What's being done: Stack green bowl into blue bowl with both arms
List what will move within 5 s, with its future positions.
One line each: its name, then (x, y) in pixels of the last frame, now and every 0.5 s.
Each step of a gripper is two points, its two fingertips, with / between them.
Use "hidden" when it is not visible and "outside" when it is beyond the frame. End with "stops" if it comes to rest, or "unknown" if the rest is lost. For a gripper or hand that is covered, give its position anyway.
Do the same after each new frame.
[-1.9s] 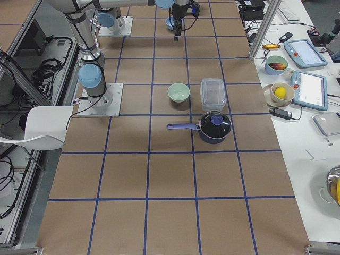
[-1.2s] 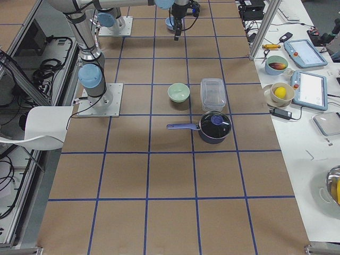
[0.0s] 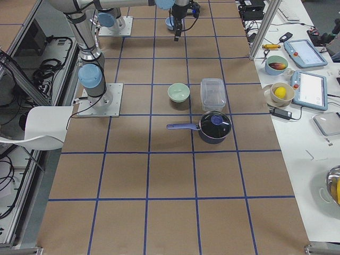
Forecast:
robot's left gripper: outside/(177, 2) outside/(177, 2) outside/(178, 6) (176, 4)/(177, 11) (175, 8)/(175, 14) (175, 11)/(175, 17) (176, 12)/(177, 18) (177, 15)/(179, 22) (178, 20)/(179, 27) (176, 24)/(178, 31) (176, 27)/(176, 30)

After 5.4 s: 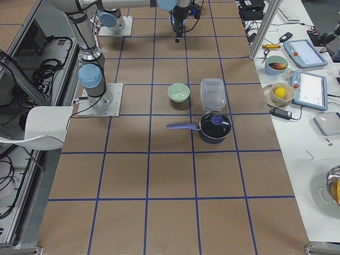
blue bowl: (178, 21) (180, 27) (181, 38) (181, 46) (181, 49) (182, 51) (182, 52) (182, 52) hidden hidden hidden
robot's left gripper: (178, 27)/(178, 27) (181, 32)/(182, 32) (181, 43)/(182, 43) (183, 51)/(183, 52) (184, 54)/(184, 56) (185, 45)/(187, 51) (186, 28)/(188, 36) (188, 13)/(189, 20) (187, 8)/(188, 15) stops
robot's right gripper: (176, 33)/(177, 42) (176, 35)/(178, 44) (179, 40)/(181, 49) (180, 42)/(182, 51) (180, 42)/(183, 51) (180, 41)/(182, 51) (181, 44)/(183, 54) (180, 55)/(181, 65) (177, 70)/(177, 79) (176, 79)/(177, 88) (176, 85)/(176, 90)

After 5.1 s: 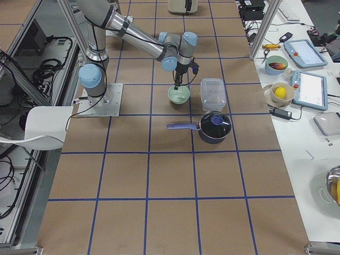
green bowl: (179, 95) (183, 88) (186, 76) (187, 57) (185, 50) (182, 43) (183, 43) (183, 45) (183, 47) stops
robot's right gripper: (176, 86)/(176, 90) (178, 87)/(178, 87) (186, 67)/(186, 68) (186, 48)/(186, 49) (183, 40)/(183, 40) (180, 35)/(180, 36) (183, 37)/(183, 37) (183, 37)/(183, 38) (182, 35)/(182, 40) (185, 29)/(186, 36) (189, 29)/(191, 37)

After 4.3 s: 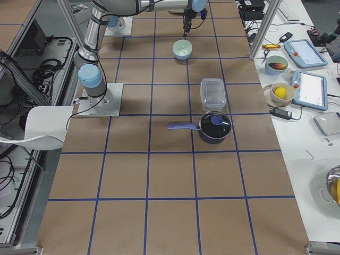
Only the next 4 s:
robot's left gripper: (185, 4)/(186, 10) (183, 3)/(184, 11) (177, 3)/(176, 11) outside/(170, 4) outside/(172, 3) stops
robot's right gripper: (184, 30)/(184, 37) (188, 28)/(190, 36) (189, 32)/(192, 40) (185, 32)/(187, 41) (182, 32)/(184, 41) (178, 30)/(178, 40) (174, 32)/(174, 42) stops

